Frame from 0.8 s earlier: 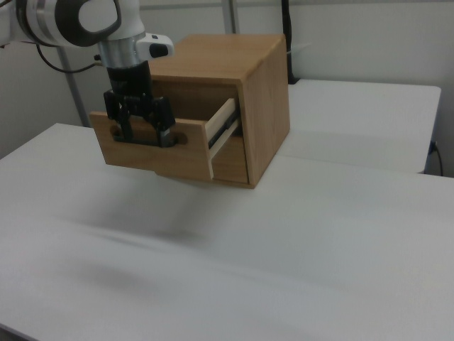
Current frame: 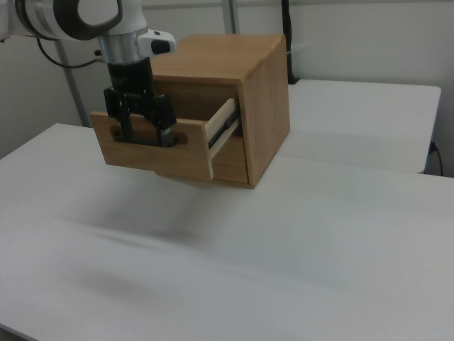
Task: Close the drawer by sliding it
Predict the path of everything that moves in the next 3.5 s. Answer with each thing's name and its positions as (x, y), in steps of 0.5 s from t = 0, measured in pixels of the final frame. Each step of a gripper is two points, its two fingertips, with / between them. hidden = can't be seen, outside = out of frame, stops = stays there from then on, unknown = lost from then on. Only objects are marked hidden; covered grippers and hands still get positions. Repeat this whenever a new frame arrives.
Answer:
wooden drawer with black handle: (170, 135) (170, 135) (175, 130) (184, 122) (193, 114) (197, 109) (200, 107) (201, 104)
gripper: (164, 145)/(132, 138) (160, 147)/(136, 142) (132, 156)/(132, 156) (139, 153)/(139, 153) (159, 142)/(159, 142) (174, 127)/(174, 126) (180, 123)/(180, 123) (173, 136)/(159, 132)

